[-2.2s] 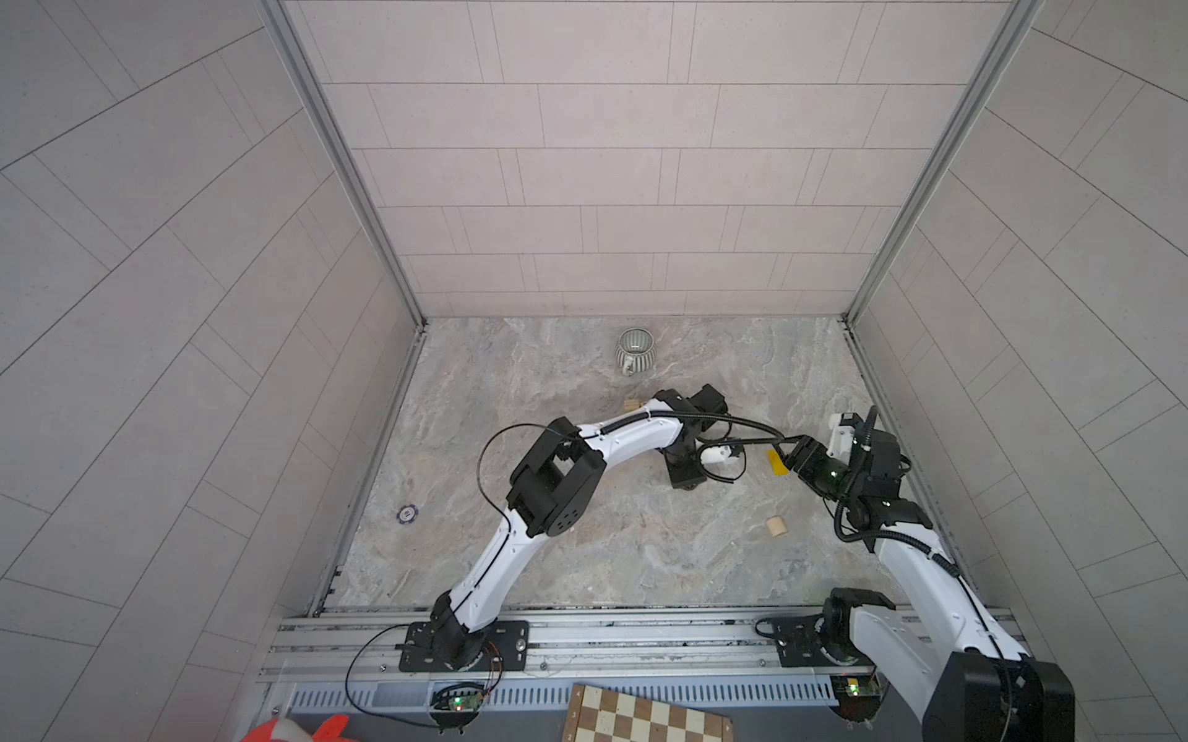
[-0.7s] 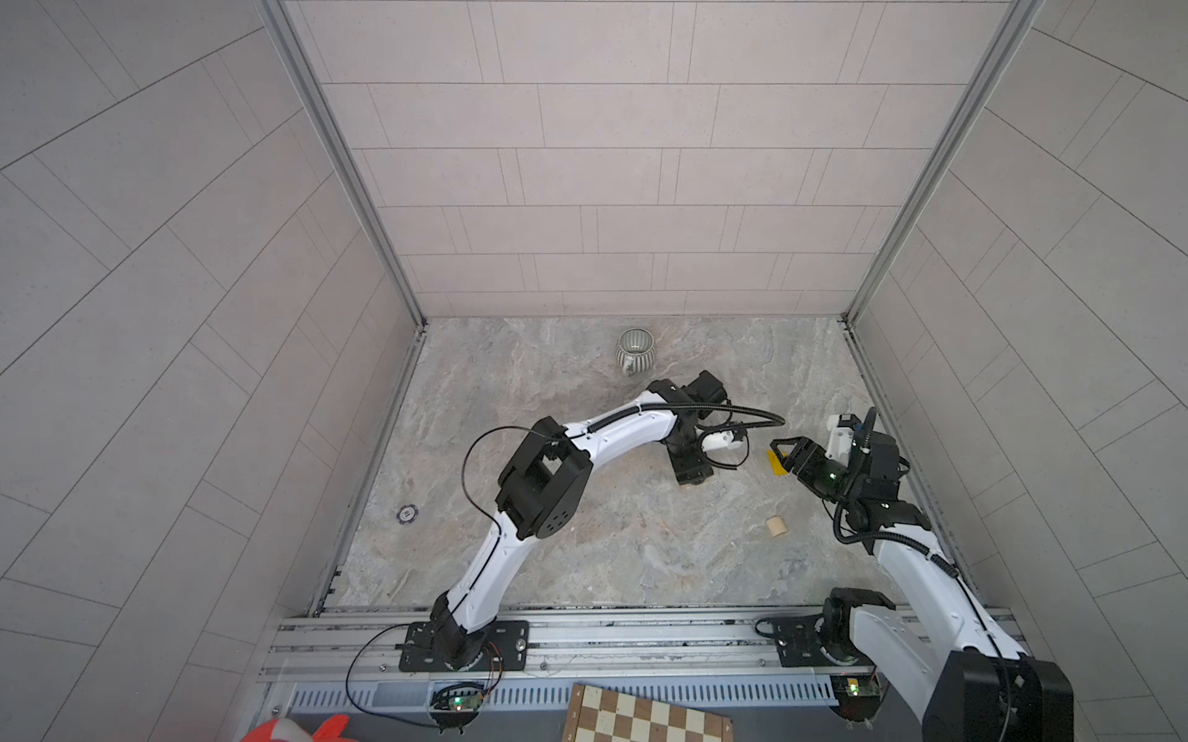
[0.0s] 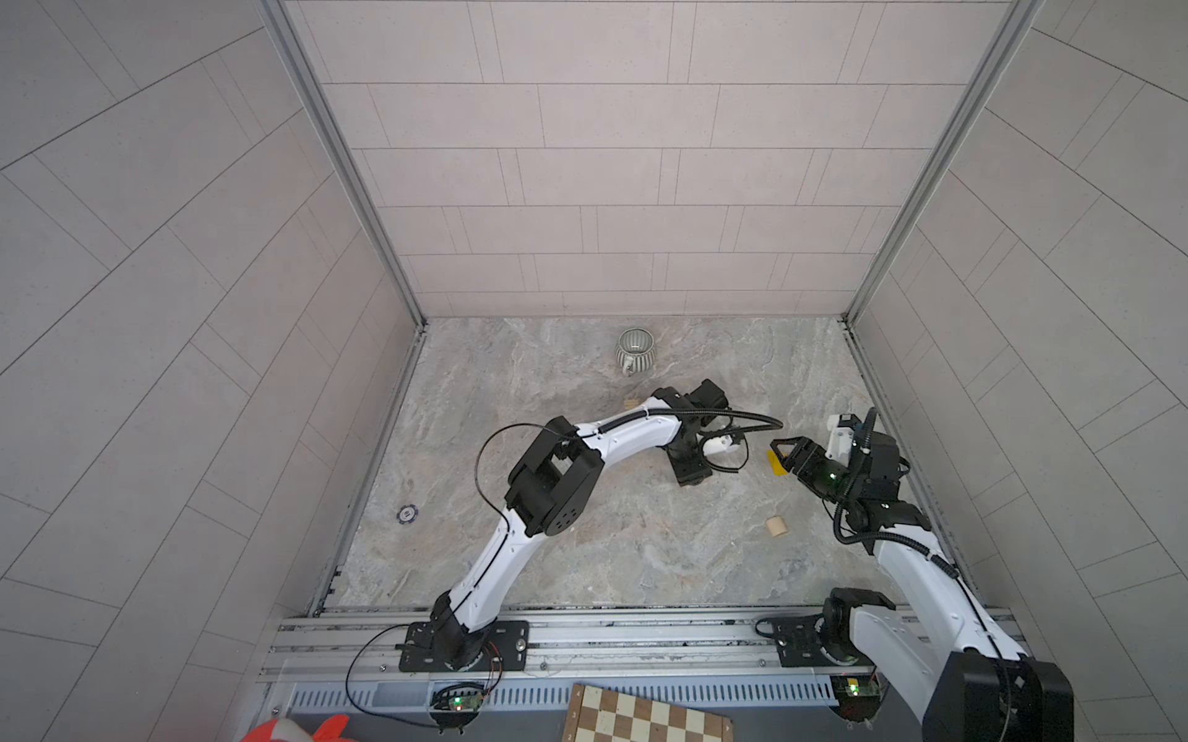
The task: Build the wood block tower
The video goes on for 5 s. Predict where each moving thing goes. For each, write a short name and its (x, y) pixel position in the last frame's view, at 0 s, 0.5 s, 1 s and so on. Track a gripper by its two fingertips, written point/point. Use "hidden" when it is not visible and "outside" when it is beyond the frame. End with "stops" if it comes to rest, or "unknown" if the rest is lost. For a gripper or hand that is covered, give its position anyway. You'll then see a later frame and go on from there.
left gripper: (685, 484)/(705, 479) (681, 484)/(702, 480) (667, 461)/(689, 458) (653, 437)/(676, 435) (633, 414)/(657, 412) (628, 410)/(652, 409) stops

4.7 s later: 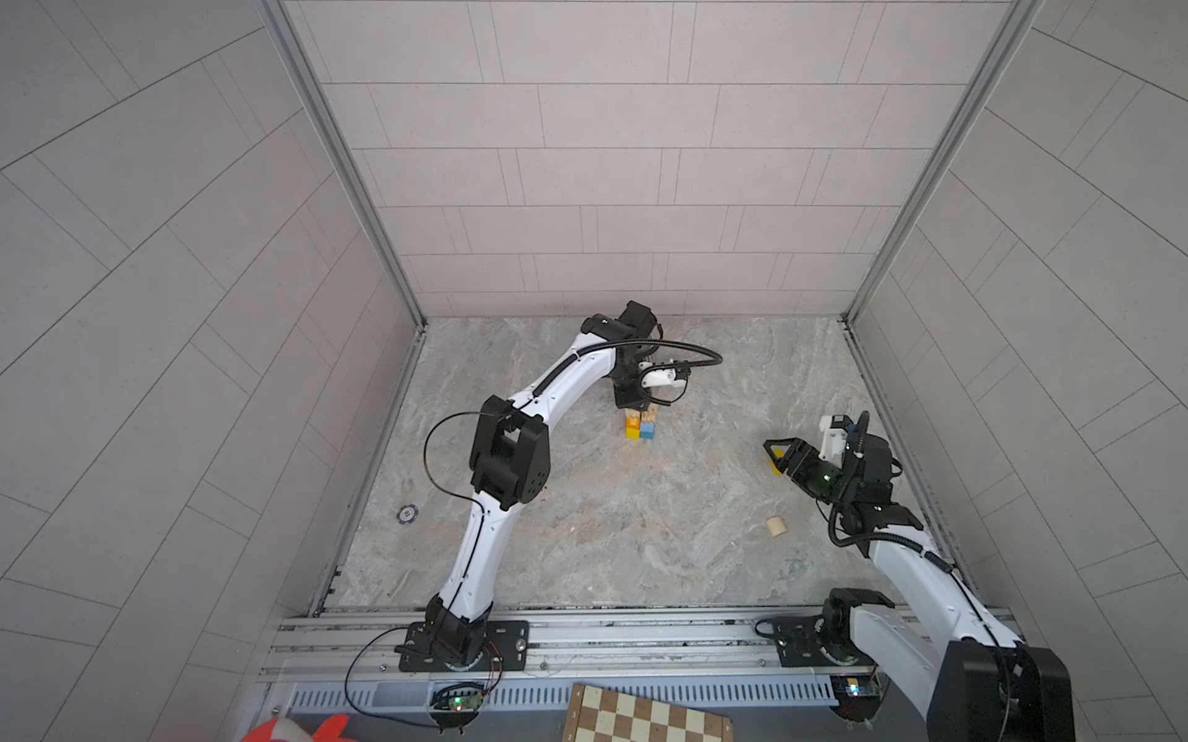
left gripper: (620, 406)/(644, 408) (620, 406)/(644, 408) (620, 410)/(646, 412) (624, 414)/(653, 411) (629, 408)/(653, 407) (626, 412)/(640, 409) (624, 436)/(629, 406) (608, 447)/(611, 411) (594, 456)/(593, 420) (572, 466)/(564, 432) (573, 464)/(567, 429)
right gripper: (763, 443)/(778, 467) (763, 443)/(778, 467) (765, 443)/(778, 467) (775, 456)/(784, 477) (779, 476)/(783, 494) (773, 495)/(775, 514) (767, 514)/(767, 532) (753, 505)/(757, 522) (749, 495)/(752, 512) (757, 503)/(759, 523) (748, 488)/(750, 508)

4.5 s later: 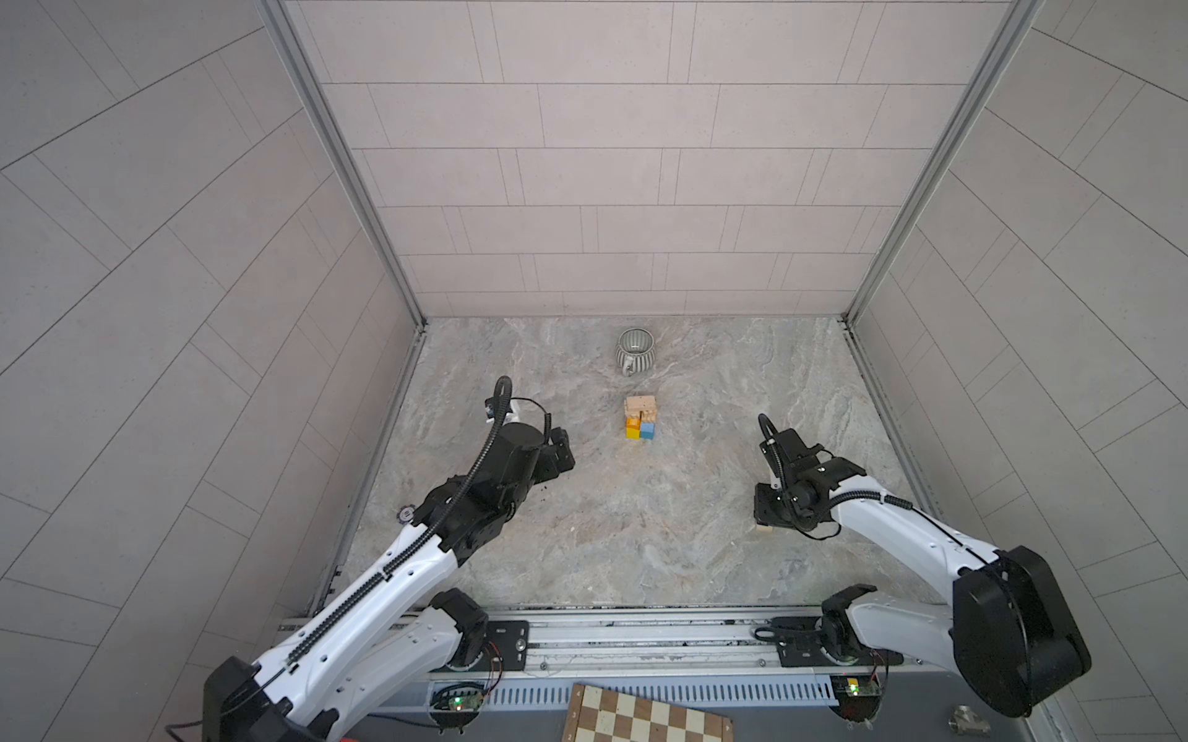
right gripper: (757, 503)/(759, 523) (748, 488)/(750, 508) (739, 473)/(741, 493) (730, 458)/(731, 479) (694, 433)/(698, 453) (659, 408)/(666, 428) (633, 390)/(642, 410) (616, 384)/(626, 404) stops

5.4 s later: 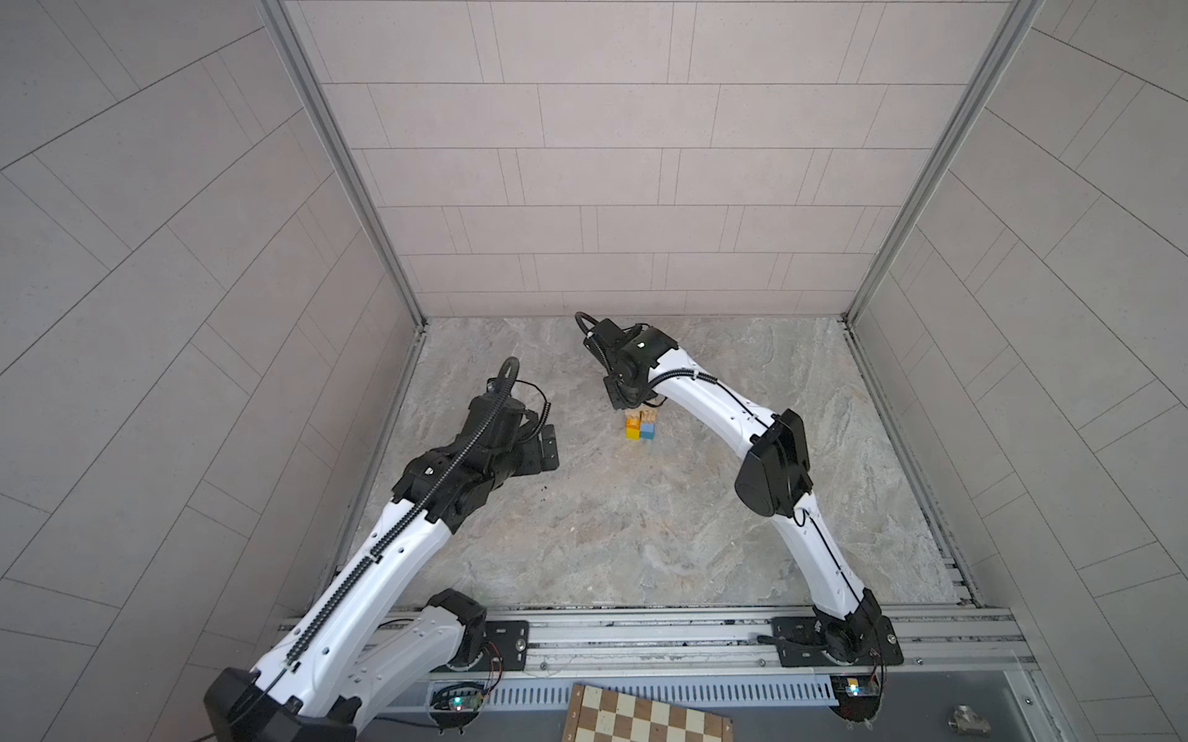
left gripper: (557, 466)/(553, 429) (557, 466)/(553, 429) (557, 466)/(553, 429) (559, 467)/(557, 429) (566, 467)/(566, 430) (577, 451)/(577, 414) (595, 454)/(595, 417) stops
right gripper: (607, 390)/(616, 408) (607, 390)/(616, 410) (607, 390)/(616, 410) (609, 384)/(618, 406) (668, 377)/(676, 404) (737, 391)/(739, 421) (767, 423)/(767, 451) (767, 429)/(767, 456) (766, 434)/(767, 459) (764, 438)/(767, 460) (757, 429)/(760, 450)

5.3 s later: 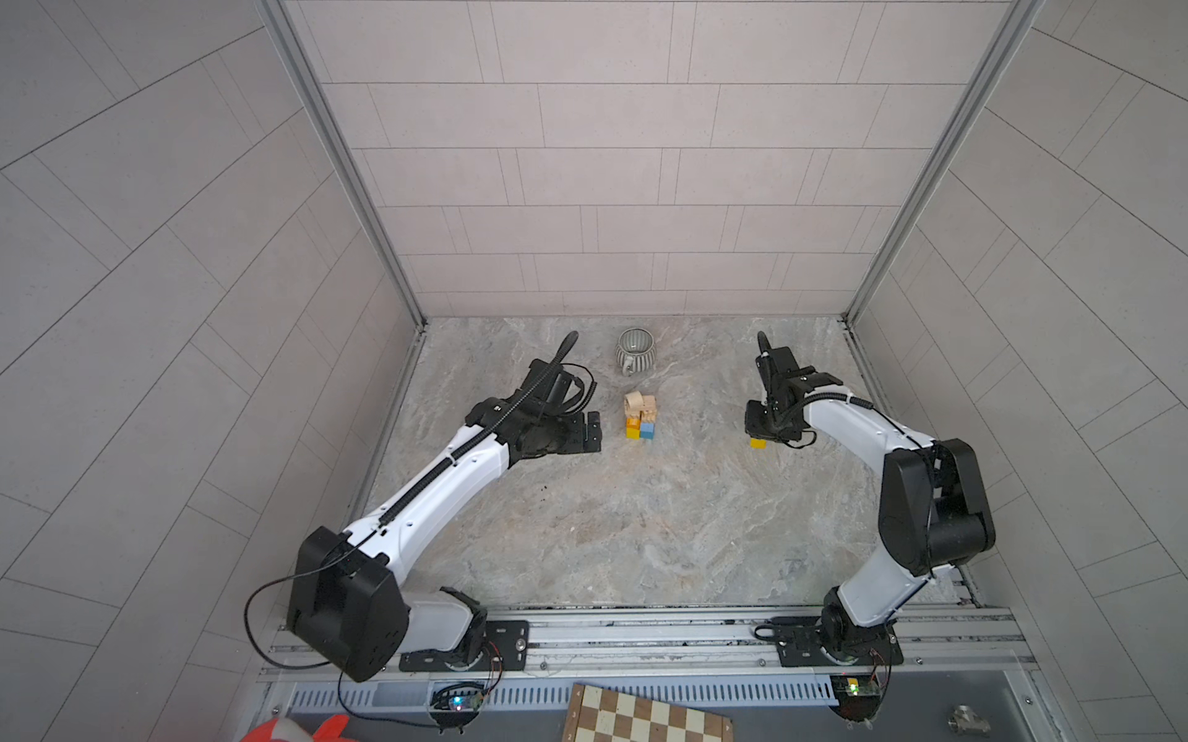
long yellow block: (757, 438) (711, 406) (690, 404) (668, 402) (651, 401) (651, 401) (651, 401) (650, 401) hidden hidden hidden
left gripper: (600, 449)/(598, 414) (587, 438)/(581, 404) (582, 435)/(576, 402) (577, 432)/(570, 399) (574, 430)/(566, 397) stops
right gripper: (748, 414)/(750, 436) (698, 384)/(702, 406) (675, 383)/(680, 404) (653, 381)/(659, 402) (635, 380)/(642, 401) (634, 380)/(640, 401) (633, 380)/(640, 401) (633, 380)/(640, 402) (634, 385)/(642, 407) (636, 381)/(644, 407) (690, 381)/(693, 408)

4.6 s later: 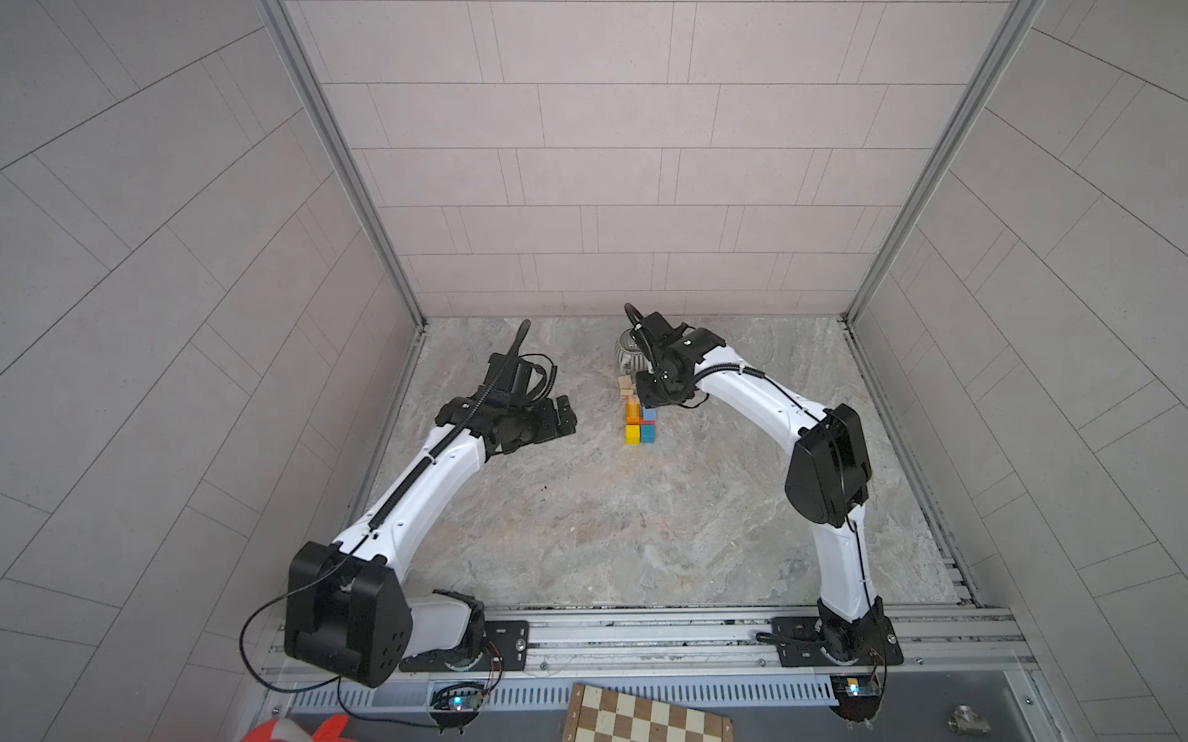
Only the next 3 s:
left gripper: (575, 430)/(566, 397) (565, 425)/(557, 392) (527, 425)/(520, 393) (509, 438)/(503, 408) (518, 452)/(517, 420) (518, 452)/(518, 420) (519, 442)/(521, 412)
right gripper: (637, 380)/(644, 406) (703, 382)/(705, 409) (758, 410)/(757, 437) (771, 434)/(770, 459) (768, 421)/(767, 445) stops

